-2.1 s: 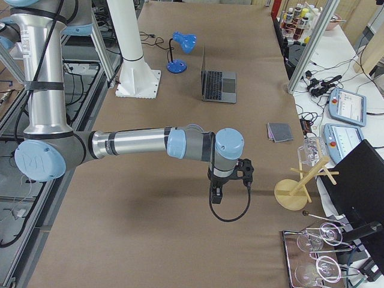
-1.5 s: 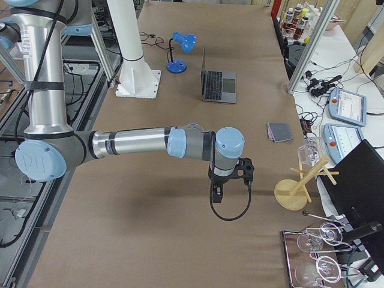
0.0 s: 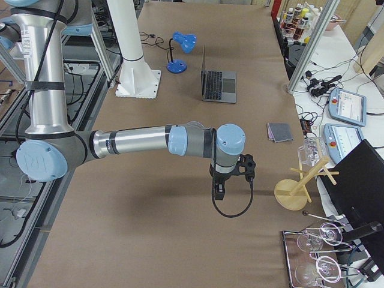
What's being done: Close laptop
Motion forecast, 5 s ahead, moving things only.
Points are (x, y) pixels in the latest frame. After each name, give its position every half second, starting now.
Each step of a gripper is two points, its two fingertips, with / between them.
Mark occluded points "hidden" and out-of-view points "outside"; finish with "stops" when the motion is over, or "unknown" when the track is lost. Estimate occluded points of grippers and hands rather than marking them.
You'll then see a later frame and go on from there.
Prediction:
robot's left gripper: outside outside outside outside (223, 5)/(223, 9) (226, 23)/(227, 26) (221, 35)/(221, 35) (213, 39)/(213, 39) (202, 47)/(202, 47) (194, 53)/(194, 53) (191, 54)/(191, 54)
robot's right gripper: (216, 174)/(217, 195) (217, 173)/(217, 195) (217, 172)/(218, 193) (220, 162)/(222, 182) (228, 141)/(231, 159) (230, 124)/(229, 135) (216, 115)/(216, 116) (193, 98)/(193, 98) (183, 98)/(183, 98) (179, 96)/(179, 96) (176, 92)/(176, 92)

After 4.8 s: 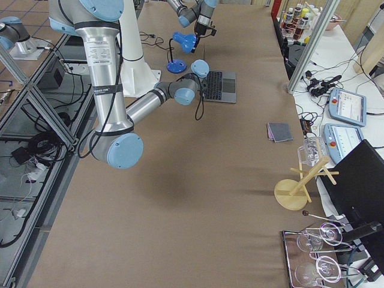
robot's left gripper: (192, 54)/(192, 54) (191, 55)/(191, 55) (190, 56)/(190, 56) (190, 57)/(190, 57) (191, 57)/(191, 57) (195, 57)/(195, 57) (203, 55)/(203, 55) (208, 57)/(208, 57) (214, 57)/(214, 57) (220, 61)/(220, 61) (224, 65)/(224, 65)
robot's right gripper: (177, 94)/(177, 94) (177, 88)/(177, 88) (182, 83)/(182, 83) (189, 83)/(189, 83) (195, 83)/(195, 83) (199, 82)/(199, 82) (201, 82)/(201, 82) (205, 82)/(205, 82) (213, 84)/(213, 84) (219, 85)/(219, 85) (223, 88)/(223, 88)

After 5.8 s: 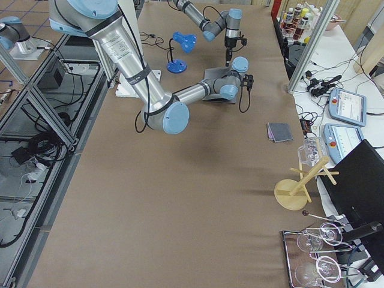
robot's left gripper: (226, 67)/(226, 67) (228, 71)/(228, 71) (229, 74)/(229, 74) (230, 71)/(230, 71) (234, 59)/(235, 60) (246, 30)/(249, 32) outside/(244, 2) outside outside stops
robot's right gripper: (229, 93)/(229, 93) (230, 96)/(230, 96) (230, 97)/(230, 97) (233, 92)/(233, 92) (241, 87)/(241, 88) (256, 96)/(255, 109) (261, 141)/(266, 158) (246, 184)/(251, 204) (218, 185)/(220, 206) (215, 182)/(216, 203) (217, 180)/(218, 202)

